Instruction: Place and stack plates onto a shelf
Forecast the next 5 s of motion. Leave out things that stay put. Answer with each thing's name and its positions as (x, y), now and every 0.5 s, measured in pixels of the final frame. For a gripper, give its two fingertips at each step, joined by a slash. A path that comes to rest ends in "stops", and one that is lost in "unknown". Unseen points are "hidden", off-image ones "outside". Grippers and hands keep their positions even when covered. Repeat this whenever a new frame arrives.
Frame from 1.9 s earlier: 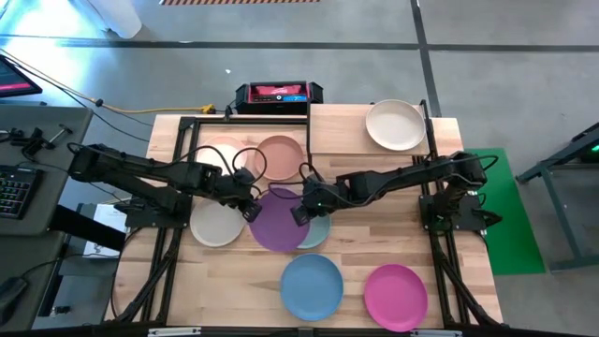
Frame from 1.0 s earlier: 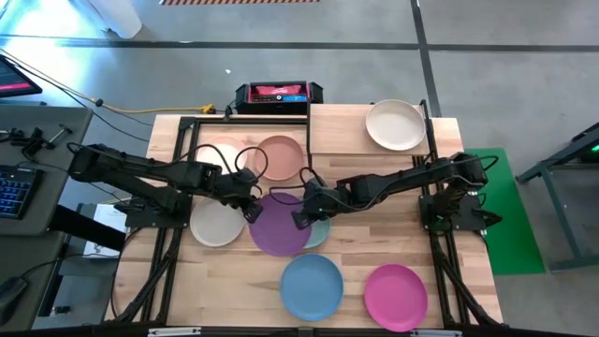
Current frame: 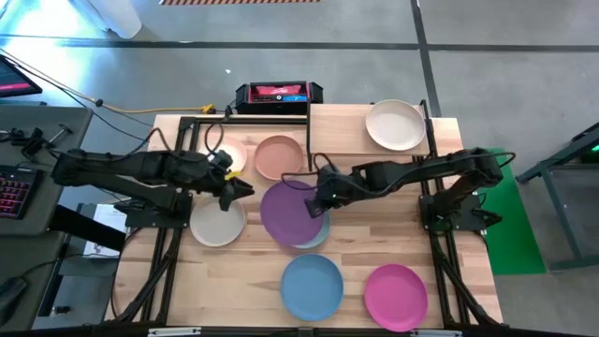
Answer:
purple plate: (292, 213) (314, 167) (360, 123) (387, 112) (391, 114) (401, 112) (397, 118) (395, 121) (392, 122) stops
robot's left gripper: (253, 187)/(254, 191) (249, 175)/(251, 180) (245, 154)/(248, 158) (241, 142)/(245, 146) (235, 129)/(239, 133) stops
robot's right gripper: (314, 200)/(314, 200) (340, 157)/(340, 157) (387, 121)/(387, 121) (409, 115)/(409, 115) (413, 121)/(413, 121) (419, 124)/(419, 124) (415, 128)/(415, 128) (415, 127)/(416, 129) (412, 128)/(416, 131) (411, 136)/(415, 140) (416, 137)/(420, 141)

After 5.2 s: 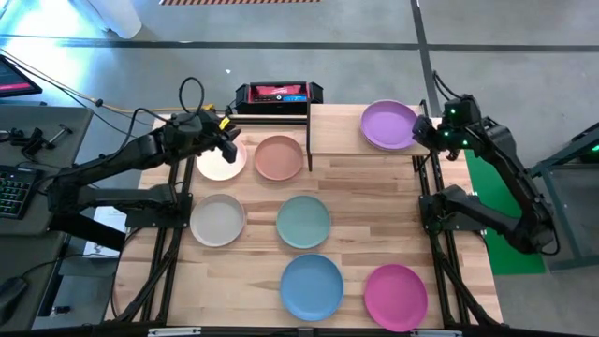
robot's left gripper: (236, 126)/(241, 130) (251, 138)/(254, 143) (258, 152)/(261, 157) (256, 175)/(258, 181) (256, 199)/(257, 205) (264, 231)/(265, 236) (278, 243)/(281, 248) (281, 258)/(284, 262) (284, 267)/(287, 271) (285, 270)/(288, 274) (287, 272)/(287, 273)
robot's right gripper: (412, 138)/(416, 141) (391, 153)/(395, 155) (376, 179)/(379, 177) (365, 223)/(367, 219) (356, 259)/(358, 254) (339, 248)/(342, 245) (338, 241)/(341, 237) (341, 241)/(343, 237) stops

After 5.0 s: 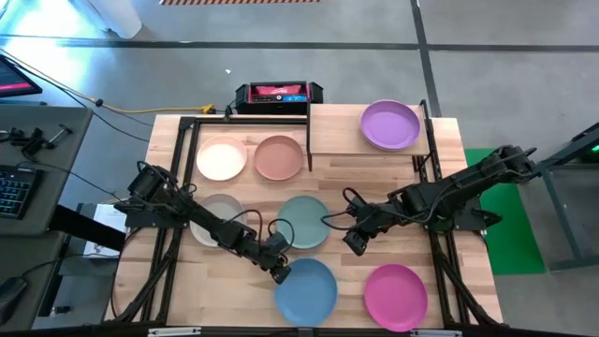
blue plate: (306, 292) (296, 276) (285, 260) (275, 244) (267, 230) (273, 212) (278, 192) (281, 187) (282, 185) (284, 184) (288, 184)
robot's left gripper: (287, 272)/(287, 273) (291, 275)/(291, 275) (279, 255)/(279, 255) (262, 217)/(262, 217) (256, 200)/(256, 200) (261, 185)/(261, 185) (264, 164)/(264, 164) (265, 161)/(265, 161) (265, 161)/(265, 161) (269, 159)/(269, 159) (272, 158)/(272, 158)
robot's right gripper: (344, 240)/(346, 235) (344, 241)/(347, 237) (335, 233)/(339, 228) (317, 214)/(321, 207) (306, 177)/(308, 171) (306, 169)/(309, 161) (320, 144)/(326, 136) (310, 158)/(316, 150) (305, 168)/(311, 160) (306, 169)/(312, 162) (309, 166)/(310, 165)

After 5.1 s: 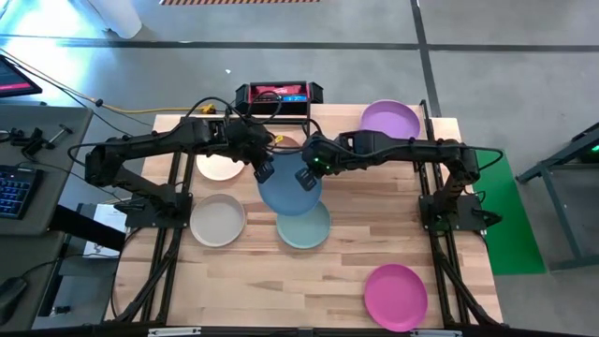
blue plate: (289, 184) (294, 183) (316, 167) (351, 139) (378, 121) (389, 119) (397, 116) (399, 112) (392, 117) (389, 120) (389, 122)
robot's left gripper: (272, 158)/(272, 158) (276, 157)/(278, 160) (279, 148)/(282, 153) (277, 140)/(280, 145) (275, 133)/(278, 138) (273, 129)/(276, 134) (272, 130)/(274, 135) (266, 128)/(268, 134) stops
robot's right gripper: (309, 165)/(310, 165) (314, 167)/(314, 167) (342, 150)/(342, 150) (370, 119)/(370, 119) (404, 111)/(404, 111) (423, 119)/(423, 119) (418, 126)/(418, 126) (418, 125)/(418, 125) (413, 130)/(413, 130) (409, 132)/(411, 134) (406, 133)/(411, 138)

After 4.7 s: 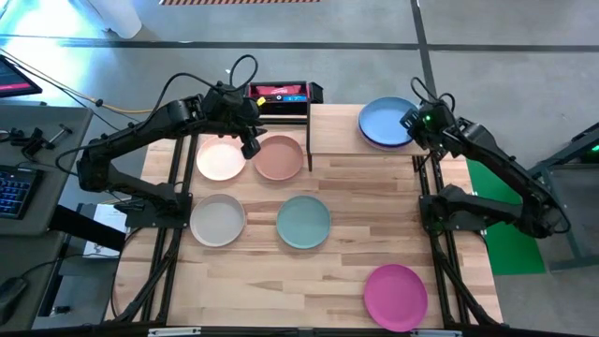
robot's left gripper: (263, 124)/(266, 130) (263, 124)/(266, 130) (263, 124)/(266, 130) (263, 124)/(266, 130) (263, 125)/(266, 130) (258, 133)/(260, 139) (254, 158)/(256, 163) (252, 183)/(255, 188) (251, 206)/(253, 212) (248, 222)/(249, 227) (246, 227)/(247, 232)
robot's right gripper: (408, 131)/(412, 134) (405, 134)/(410, 138) (406, 135)/(410, 140) (402, 143)/(406, 148) (384, 129)/(387, 133) (365, 167)/(368, 167) (358, 204)/(359, 201) (361, 234)/(362, 229) (372, 264)/(374, 258) (378, 276)/(378, 268) (374, 271)/(374, 263)

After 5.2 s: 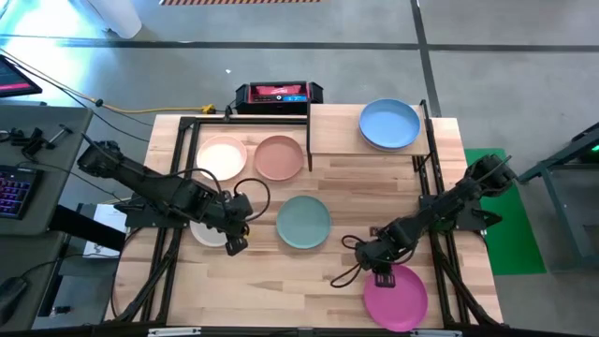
magenta plate: (396, 298) (396, 298) (393, 299) (389, 301) (386, 303) (378, 304) (368, 292) (357, 277) (346, 254) (342, 214) (343, 176)
robot's left gripper: (246, 226)/(248, 232) (246, 225)/(248, 230) (247, 224)/(249, 229) (247, 224)/(249, 229) (247, 223)/(249, 229) (247, 223)/(249, 229) (247, 223)/(249, 229) (248, 222)/(249, 228) (249, 216)/(251, 222) (254, 197)/(256, 202) (267, 164)/(270, 169)
robot's right gripper: (375, 271)/(374, 263) (377, 271)/(375, 264) (377, 272)/(376, 264) (377, 273)/(376, 265) (379, 271)/(379, 271) (380, 273)/(380, 273) (379, 265)/(379, 265) (375, 255)/(375, 255) (371, 237)/(371, 237) (367, 205)/(367, 205) (375, 167)/(375, 167)

